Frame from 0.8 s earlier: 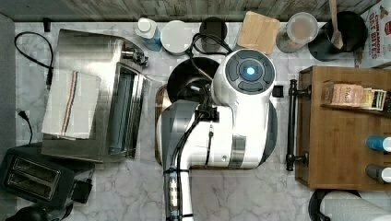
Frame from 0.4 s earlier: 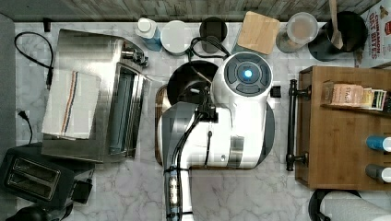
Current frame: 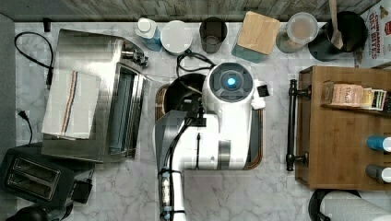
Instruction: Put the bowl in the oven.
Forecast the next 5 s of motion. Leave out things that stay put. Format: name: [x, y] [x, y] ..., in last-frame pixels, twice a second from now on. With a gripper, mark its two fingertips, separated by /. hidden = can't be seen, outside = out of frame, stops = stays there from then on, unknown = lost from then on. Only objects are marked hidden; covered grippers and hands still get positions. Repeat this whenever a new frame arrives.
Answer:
gripper: [219, 118]/[214, 115] [198, 136]/[193, 135] [172, 139]/[167, 138] [159, 132]/[154, 131] [145, 116]/[139, 116] [132, 117]/[127, 116] [135, 117]/[130, 116] [133, 118]/[123, 116] [143, 119]/[121, 113] [152, 108]/[129, 100] [157, 99]/[133, 90]

